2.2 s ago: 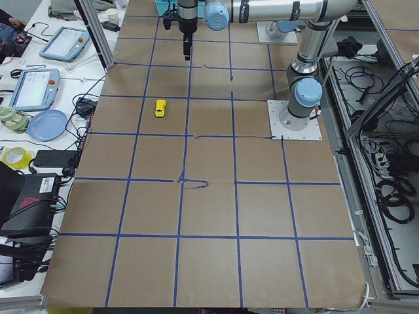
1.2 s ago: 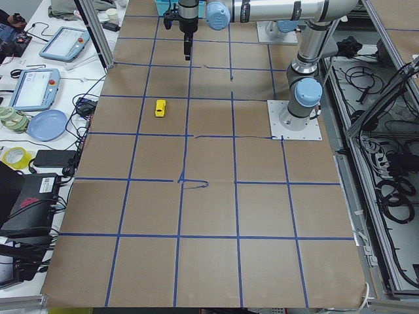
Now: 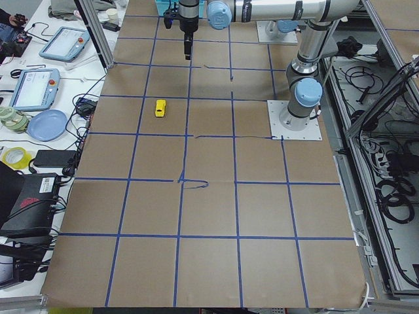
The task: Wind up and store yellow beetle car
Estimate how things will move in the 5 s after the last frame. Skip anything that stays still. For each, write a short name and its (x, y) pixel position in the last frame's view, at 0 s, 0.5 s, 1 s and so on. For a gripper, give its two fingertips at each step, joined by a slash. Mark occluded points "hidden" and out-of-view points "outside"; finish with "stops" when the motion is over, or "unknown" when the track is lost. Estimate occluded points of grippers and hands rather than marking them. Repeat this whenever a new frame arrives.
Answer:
robot's left gripper: (188, 60)/(189, 48) (189, 61)/(190, 49) (190, 64)/(191, 51) (185, 69)/(182, 56) (181, 75)/(169, 64) (179, 86)/(163, 80) (175, 96)/(159, 93) (171, 102)/(154, 99) (169, 106)/(152, 104) stops

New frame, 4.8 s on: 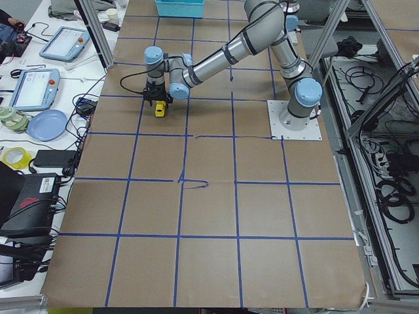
yellow beetle toy car: (160, 108) (158, 106) (159, 101) (162, 95) (165, 90) (164, 95) (163, 100) (162, 106) (162, 113) (161, 122) (161, 130)
robot's left gripper: (167, 108)/(152, 106) (162, 106)/(154, 106) (163, 96)/(155, 96) (167, 86)/(159, 85) (169, 89)/(162, 89) (168, 94)/(161, 93) (167, 98)/(160, 98) (167, 106)/(159, 105) (166, 113)/(159, 112) (167, 121)/(159, 120) (167, 131)/(159, 130)

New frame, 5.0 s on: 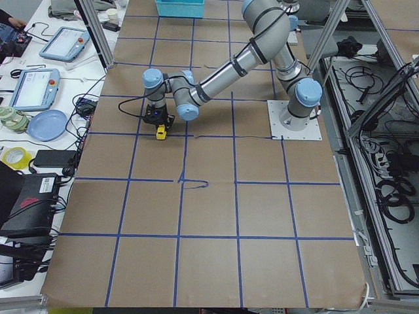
yellow beetle toy car: (161, 130) (161, 132) (160, 133) (160, 134) (159, 134) (160, 128) (161, 111) (162, 97) (162, 98) stops
robot's left gripper: (167, 130)/(159, 129) (165, 133)/(154, 132) (166, 129)/(149, 126) (168, 132)/(152, 130) (169, 134)/(154, 132) (164, 131)/(155, 130) (164, 111)/(156, 109) (167, 95)/(160, 94) (169, 93)/(161, 93) (169, 97)/(161, 97) (166, 101)/(159, 100)

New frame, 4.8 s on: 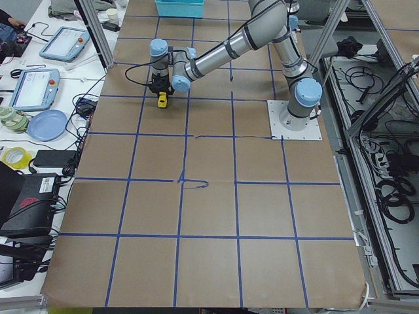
yellow beetle toy car: (162, 99) (162, 103) (162, 107) (161, 114) (160, 120) (160, 126) (160, 125) (164, 96) (167, 74) hidden hidden
robot's left gripper: (167, 99)/(159, 99) (167, 103)/(159, 102) (166, 107)/(159, 106) (166, 115)/(158, 114) (165, 121)/(158, 120) (165, 126)/(157, 126) (166, 129)/(155, 129) (165, 125)/(151, 124) (159, 111)/(145, 104) (159, 95)/(152, 83) (172, 81)/(169, 68)

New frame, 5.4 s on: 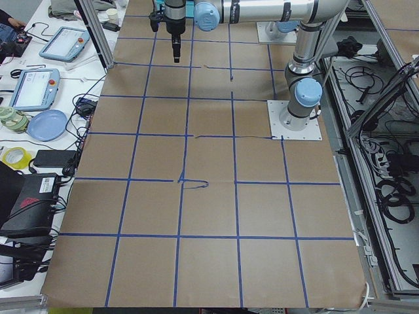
robot's left gripper: (177, 64)/(176, 51) (188, 60)/(187, 48) (191, 60)/(193, 47) (193, 60)/(196, 47) (195, 60)/(198, 47) (196, 59)/(198, 46) (195, 62)/(197, 48) (196, 61)/(198, 48) (196, 62)/(198, 49) stops
robot's right gripper: outside outside (183, 0)/outside (175, 11)/(162, 8) (178, 17)/(165, 16) (179, 19)/(166, 19) (180, 21)/(170, 20) (178, 20)/(172, 19) (182, 7)/(176, 7) outside outside

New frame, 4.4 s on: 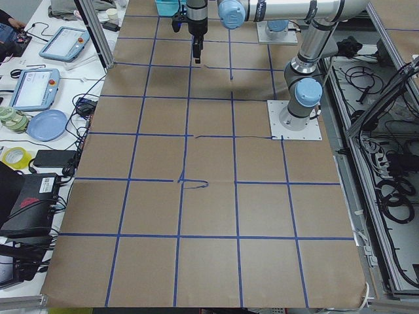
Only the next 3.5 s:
robot's right gripper: outside outside (182, 2)/(177, 1) outside outside outside outside outside

